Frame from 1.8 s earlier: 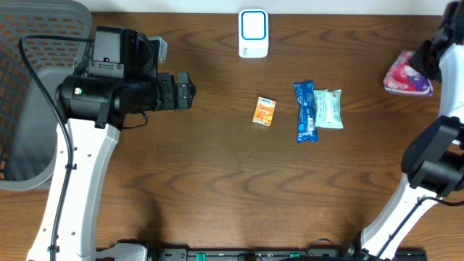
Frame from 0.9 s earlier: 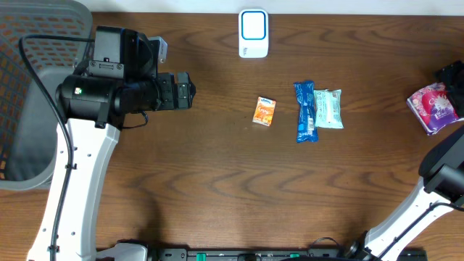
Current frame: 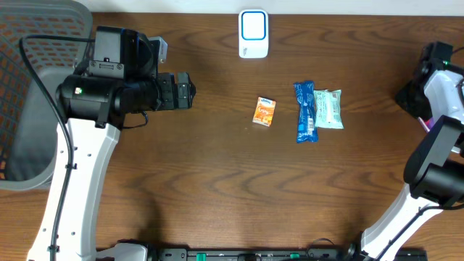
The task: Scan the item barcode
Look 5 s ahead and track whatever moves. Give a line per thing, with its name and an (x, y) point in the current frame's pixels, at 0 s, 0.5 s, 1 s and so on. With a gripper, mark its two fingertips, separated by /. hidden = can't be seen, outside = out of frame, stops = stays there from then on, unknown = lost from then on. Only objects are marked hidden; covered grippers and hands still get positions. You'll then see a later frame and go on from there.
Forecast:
mint green wipes packet: (328, 109) (328, 109) (328, 109) (328, 109) (328, 109) (328, 109) (328, 109) (327, 106) (337, 106) (345, 96) (335, 110)
robot's right gripper: (413, 110)/(415, 112) (420, 104)/(427, 110) (379, 78)/(403, 103) (317, 87)/(345, 104) (329, 95)/(363, 105) (339, 97)/(365, 106) (325, 105)/(344, 114) (330, 107)/(330, 107) (347, 103)/(347, 103) (348, 100)/(348, 100) (337, 103)/(351, 106)

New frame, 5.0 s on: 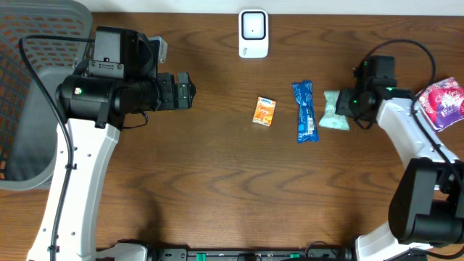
mint green wipes packet: (335, 110) (341, 113) (342, 114) (330, 114) (323, 115) (324, 117) (324, 122) (324, 121) (323, 121) (321, 112) (318, 97)
robot's right gripper: (337, 103)/(351, 106) (334, 106)/(361, 113) (346, 116)/(352, 120) (330, 116)/(330, 116) (326, 107)/(342, 108) (325, 118)/(325, 118) (323, 125)/(330, 127) (323, 104)/(352, 110) (328, 111)/(344, 119) (320, 116)/(320, 116) (321, 97)/(321, 97)

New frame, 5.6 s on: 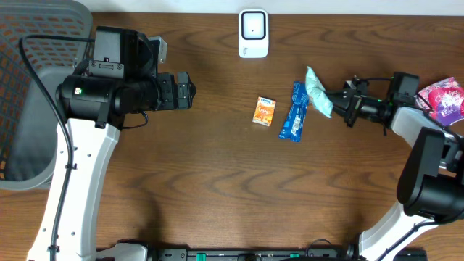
mint green wipes packet: (318, 92) (291, 82) (282, 56) (283, 65) (385, 65) (359, 99) hidden (350, 108) (348, 108) (343, 108) (334, 108)
robot's right gripper: (319, 96)/(319, 96) (293, 85)/(293, 85) (285, 59)/(285, 59) (288, 66)/(288, 66) (384, 77)/(384, 77) (362, 107)/(364, 107) (314, 97)/(334, 94) (365, 97)/(386, 105) (357, 97)/(370, 103) (345, 105)/(351, 108) (340, 112)/(340, 112)

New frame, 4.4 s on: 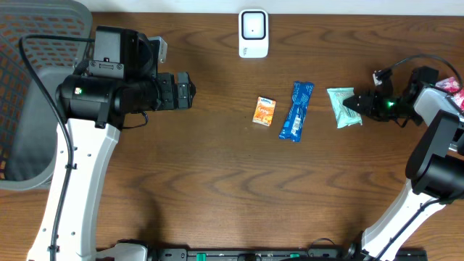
mint green wipes packet: (344, 107) (336, 110) (326, 99) (284, 46) (265, 25) (311, 28) (408, 64) (407, 86) (408, 90) stops
robot's right gripper: (345, 102)/(354, 107) (341, 112)/(341, 112) (331, 100)/(331, 100) (288, 47)/(288, 47) (260, 21)/(260, 21) (295, 21)/(295, 21) (435, 72)/(435, 72) (414, 84)/(415, 84) (420, 74)/(436, 86) (319, 76)/(342, 89) (284, 112)/(312, 118)

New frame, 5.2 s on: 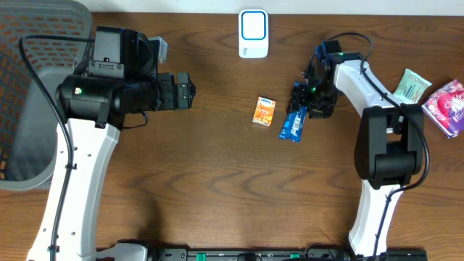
blue Oreo pack: (297, 112) (295, 111) (293, 111) (290, 111) (289, 113) (297, 116) (317, 108) (338, 100) (336, 107) (333, 115) (333, 116)
robot's right gripper: (288, 111)/(308, 116) (283, 100)/(302, 106) (290, 92)/(302, 98) (288, 98)/(296, 103) (286, 103)/(289, 104) (309, 111)/(309, 111) (327, 116)/(327, 116) (341, 94)/(341, 94) (320, 102)/(329, 98) (302, 88)/(322, 85) (313, 107)/(341, 98)

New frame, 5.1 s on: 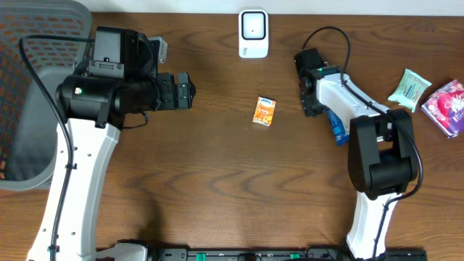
blue Oreo pack: (334, 116) (336, 114) (309, 107) (304, 108) (309, 110) (312, 109) (312, 108) (312, 106) (305, 96) (273, 50) (253, 22)
robot's right gripper: (318, 106)/(345, 99) (333, 110)/(333, 110) (298, 97)/(298, 97) (331, 101)/(333, 110) (313, 91)/(316, 93) (307, 110)/(309, 111) (320, 110)/(353, 115) (323, 128)/(342, 132) (293, 89)/(293, 89) (259, 24)/(259, 24) (259, 10)/(259, 10)

